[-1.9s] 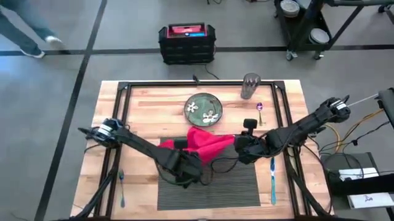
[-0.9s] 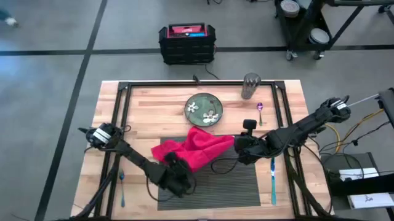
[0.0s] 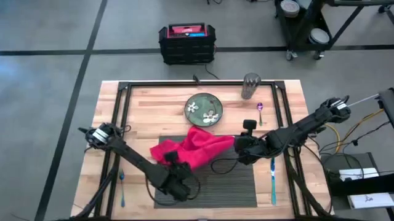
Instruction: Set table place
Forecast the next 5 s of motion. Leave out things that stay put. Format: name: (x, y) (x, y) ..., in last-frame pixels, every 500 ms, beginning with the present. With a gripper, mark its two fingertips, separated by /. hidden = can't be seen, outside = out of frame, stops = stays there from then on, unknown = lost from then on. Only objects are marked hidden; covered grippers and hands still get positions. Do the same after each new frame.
red cloth napkin: (193, 149) (198, 148) (200, 133) (201, 114) (204, 130) (203, 166) (203, 168) (202, 171) stops
left gripper: (188, 168)/(186, 169) (179, 160)/(178, 163) (163, 132)/(162, 134) (145, 98)/(145, 101) (169, 147)/(169, 149) (163, 194)/(163, 196) (166, 200)/(165, 202) (168, 206)/(168, 208) (171, 211)/(169, 213) stops
right gripper: (233, 137)/(233, 139) (237, 130)/(237, 132) (243, 108)/(243, 111) (249, 83)/(249, 86) (252, 133)/(252, 135) (252, 182)/(252, 185) (248, 190)/(248, 193) (245, 199)/(245, 201) (242, 205)/(243, 207) (241, 206)/(243, 209) (241, 207)/(244, 212)

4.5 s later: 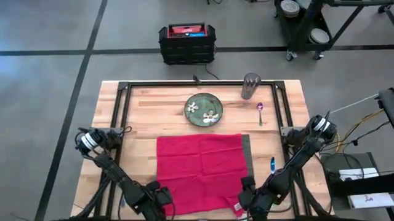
red cloth napkin: (202, 173) (202, 173) (202, 173) (203, 172) (201, 171) (200, 170) (199, 166) (198, 161) (198, 162) (198, 167) (198, 167)
left gripper: (169, 211)/(167, 213) (168, 211)/(167, 213) (168, 211)/(167, 213) (166, 206)/(164, 208) (163, 203)/(162, 205) (161, 200)/(160, 202) (160, 190)/(160, 193) (163, 176)/(162, 178) (163, 180)/(162, 183) (162, 197)/(161, 201) (166, 196)/(159, 201)
right gripper: (241, 206)/(243, 209) (241, 207)/(244, 212) (241, 209)/(242, 211) (247, 193)/(247, 196) (248, 192)/(248, 195) (248, 191)/(248, 194) (248, 182)/(248, 184) (242, 166)/(242, 168) (240, 167)/(240, 169) (242, 179)/(242, 182) (242, 179)/(242, 182)

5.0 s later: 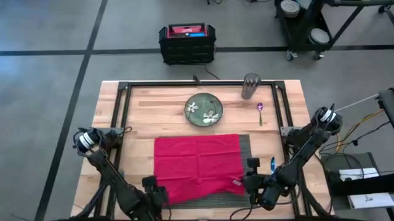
red cloth napkin: (198, 167) (198, 167) (198, 167) (198, 167) (198, 169) (199, 171) (200, 167) (199, 160) (198, 157) stops
left gripper: (166, 196)/(159, 201) (167, 199)/(161, 204) (167, 201)/(162, 205) (166, 203)/(163, 206) (164, 205)/(163, 208) (160, 208)/(159, 211) (159, 189)/(159, 192) (163, 164)/(162, 166) (163, 155)/(162, 157) (162, 152)/(161, 155) (162, 151)/(160, 154)
right gripper: (242, 179)/(242, 182) (242, 179)/(242, 182) (242, 179)/(242, 182) (242, 179)/(242, 182) (244, 183)/(244, 186) (248, 193)/(248, 195) (247, 174)/(247, 177) (240, 150)/(240, 152) (235, 143)/(235, 145) (234, 141)/(234, 144) (233, 139)/(233, 142)

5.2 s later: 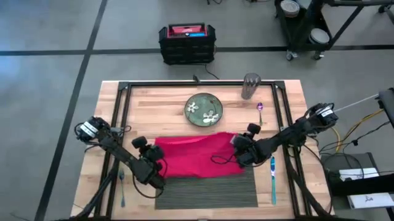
red cloth napkin: (199, 156) (199, 156) (199, 155) (198, 156) (197, 156) (197, 156) (197, 156) (198, 155) (199, 154) (200, 153) (202, 148)
left gripper: (162, 151)/(160, 154) (160, 149)/(156, 155) (159, 156)/(157, 166) (158, 157)/(157, 170) (158, 155)/(157, 170) (159, 155)/(158, 170) (160, 155)/(159, 169) (162, 155)/(160, 169) (163, 154)/(161, 169) (165, 154)/(164, 164) (167, 152)/(166, 157)
right gripper: (232, 139)/(233, 142) (233, 137)/(236, 143) (238, 144)/(240, 155) (238, 146)/(241, 160) (237, 145)/(239, 160) (235, 145)/(238, 159) (234, 145)/(236, 159) (233, 144)/(235, 158) (232, 143)/(235, 158) (233, 143)/(235, 152) (237, 137)/(238, 141)

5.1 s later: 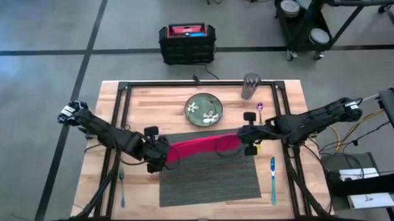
red cloth napkin: (202, 147) (204, 145) (204, 151) (203, 156) (203, 158) (203, 158) (204, 155) stops
left gripper: (167, 152)/(167, 156) (168, 152)/(167, 156) (167, 157)/(166, 161) (165, 162)/(165, 167) (164, 162)/(164, 171) (164, 162)/(164, 174) (163, 162)/(164, 175) (168, 161)/(169, 173) (171, 159)/(173, 170) stops
right gripper: (238, 135)/(239, 139) (240, 134)/(241, 138) (241, 139)/(242, 142) (242, 144)/(243, 147) (242, 143)/(244, 151) (238, 143)/(240, 154) (234, 143)/(237, 154) (231, 144)/(233, 155) (225, 145)/(228, 155) (220, 143)/(222, 152) (220, 144)/(223, 151)

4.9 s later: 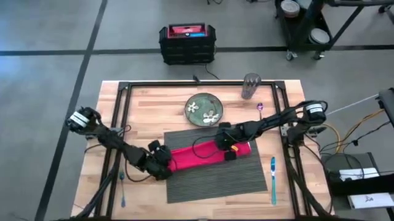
red cloth napkin: (207, 155) (205, 156) (204, 156) (204, 156) (203, 157) (202, 158) stops
left gripper: (170, 157)/(172, 168) (175, 159)/(177, 166) (176, 164)/(178, 169) (175, 167)/(176, 172) (169, 169)/(171, 174) (163, 171)/(164, 176) (167, 165)/(168, 171) (179, 166)/(180, 171) (180, 165)/(180, 170) stops
right gripper: (220, 143)/(222, 151) (222, 146)/(224, 152) (227, 150)/(228, 154) (230, 151)/(232, 155) (231, 151)/(233, 155) (231, 150)/(232, 154) (236, 144)/(237, 150) (244, 138)/(245, 145) (239, 139)/(241, 145) (236, 138)/(237, 144) (240, 137)/(241, 143)

